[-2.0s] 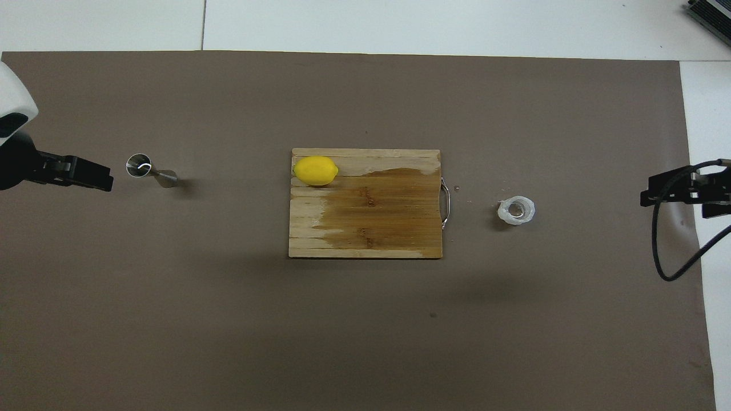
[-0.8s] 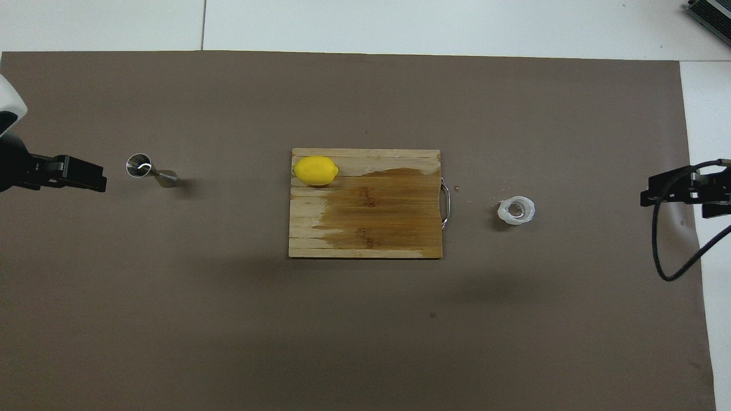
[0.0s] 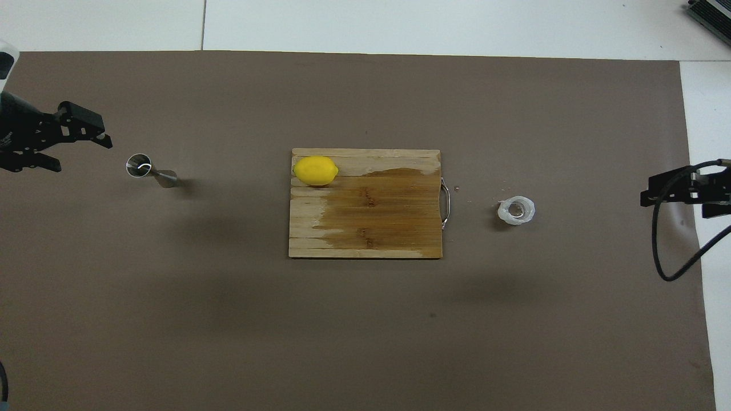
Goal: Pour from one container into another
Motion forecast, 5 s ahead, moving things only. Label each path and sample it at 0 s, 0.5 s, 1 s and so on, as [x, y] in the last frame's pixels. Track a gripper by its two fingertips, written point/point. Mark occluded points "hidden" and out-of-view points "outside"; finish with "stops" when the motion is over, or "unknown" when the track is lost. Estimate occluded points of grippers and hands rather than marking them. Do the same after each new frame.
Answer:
steel jigger: [151, 171] [151, 171] [151, 171] [151, 171] [151, 171] [151, 171] [151, 171] [154, 162] [189, 145] [274, 147] [338, 159]
robot's left gripper: [103, 142]/[55, 164] [98, 125]/[68, 165] [97, 121]/[88, 165] [112, 133]/[112, 173] [135, 151]/[140, 188] [144, 156]/[150, 193] [152, 161]/[157, 184] [153, 159]/[155, 168] [192, 138]/[194, 148] [273, 140]/[276, 150] [350, 156]/[355, 166]

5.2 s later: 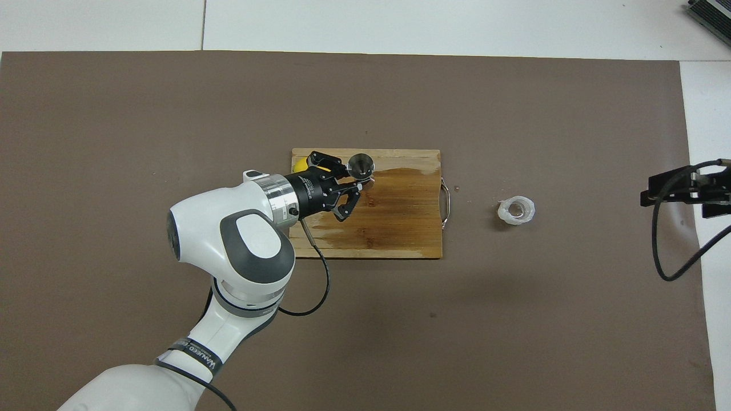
steel jigger: [361, 170] [369, 184] [375, 189] stops
robot's left gripper: [360, 166]/[365, 175] [368, 178]/[373, 186] [373, 186]/[379, 197] [356, 168]/[378, 205] [357, 172]/[379, 212] [365, 157]/[379, 203] [342, 126]/[337, 174] [288, 128]/[263, 167] [184, 143]/[145, 167] [94, 172]/[41, 179] [46, 168]/outside
robot's right gripper: [703, 210]/[645, 200] [703, 210]/[645, 200] [703, 210]/[645, 200] [703, 210]/[645, 200] [703, 210]/[645, 200] [697, 225]/[639, 220] [691, 209]/[649, 237] [661, 192]/[645, 236] [594, 178]/[587, 220] [552, 184]/[548, 225] [516, 192]/[514, 230]

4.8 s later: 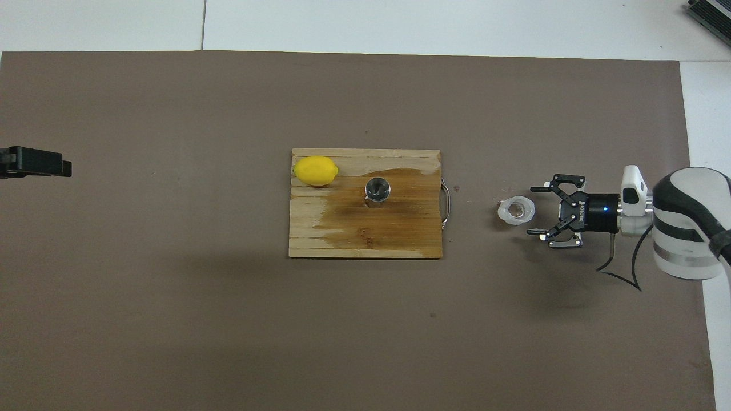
small clear cup: [516, 210] [516, 210] [509, 203] [472, 192] [430, 184] [407, 191] [394, 194] hidden hidden hidden hidden
robot's left gripper: [62, 168]/[1, 171] [50, 172]/outside [56, 180]/outside [59, 186]/outside stops
robot's right gripper: [529, 190]/[526, 229] [508, 190]/[506, 228] [497, 193]/[496, 213] [467, 179]/[465, 200] [430, 179]/[426, 201] [405, 186]/[402, 209] [405, 180]/[402, 203] stops

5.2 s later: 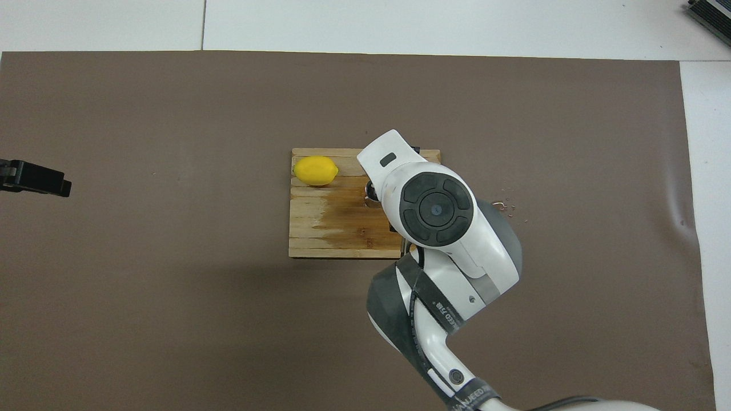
small clear cup: hidden [410, 172] [464, 162] [512, 182] [520, 199] stops
robot's right gripper: [400, 172]/[397, 196] [418, 160]/[414, 185] [457, 150]/[453, 174] [515, 171]/[511, 194] [508, 185]/[504, 206] [506, 186]/[501, 214] [517, 175]/[512, 217] [540, 181]/[529, 222] [547, 189]/[521, 222] [580, 219]/[536, 233] [678, 214]/[617, 214]

